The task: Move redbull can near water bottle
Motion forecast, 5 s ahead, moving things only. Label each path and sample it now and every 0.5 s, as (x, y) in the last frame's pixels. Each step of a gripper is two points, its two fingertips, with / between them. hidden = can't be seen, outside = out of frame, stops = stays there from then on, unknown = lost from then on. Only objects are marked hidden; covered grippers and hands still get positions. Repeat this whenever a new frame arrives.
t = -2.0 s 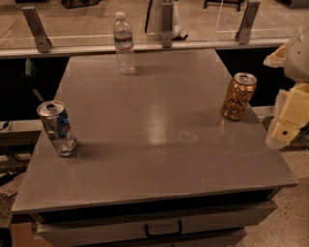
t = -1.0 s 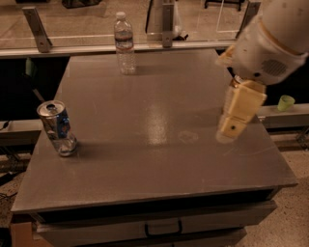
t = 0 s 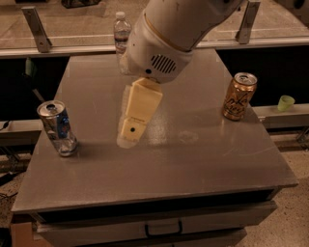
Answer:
blue and silver Red Bull can: (57, 128) (57, 128) (57, 128) (57, 128) (57, 128) (63, 123) (80, 106) (83, 102) (85, 99) (106, 72) (126, 44)
robot gripper with yellow fingers: (125, 144)/(121, 67) (98, 145)/(100, 71) (72, 146)/(79, 76) (48, 147)/(60, 83) (31, 151)/(47, 98) (39, 131)/(58, 99) (59, 105)/(77, 80) (64, 100)/(81, 77) (66, 97)/(84, 74) (88, 69)/(105, 48) (110, 40)/(126, 21)

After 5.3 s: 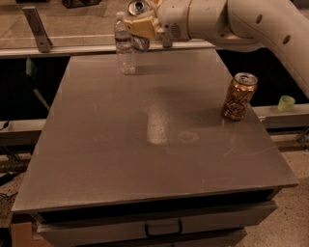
blue and silver Red Bull can: (139, 26) (146, 27) (147, 35) (146, 44) (144, 48) (145, 50) (142, 55) (140, 58) stops
robot gripper with yellow fingers: (125, 21)/(140, 3) (132, 21)/(148, 7) (134, 29)/(149, 16) (134, 38)/(148, 26) (132, 41)/(147, 31) (133, 42)/(147, 33) (128, 46)/(144, 35) (122, 54)/(147, 35) (119, 61)/(151, 27) (117, 69)/(156, 15) (116, 77)/(161, 2)

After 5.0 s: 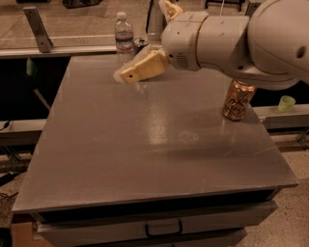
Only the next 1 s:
robot gripper with yellow fingers: (116, 77)/(161, 2) (128, 72)/(176, 1) (140, 68)/(191, 0)

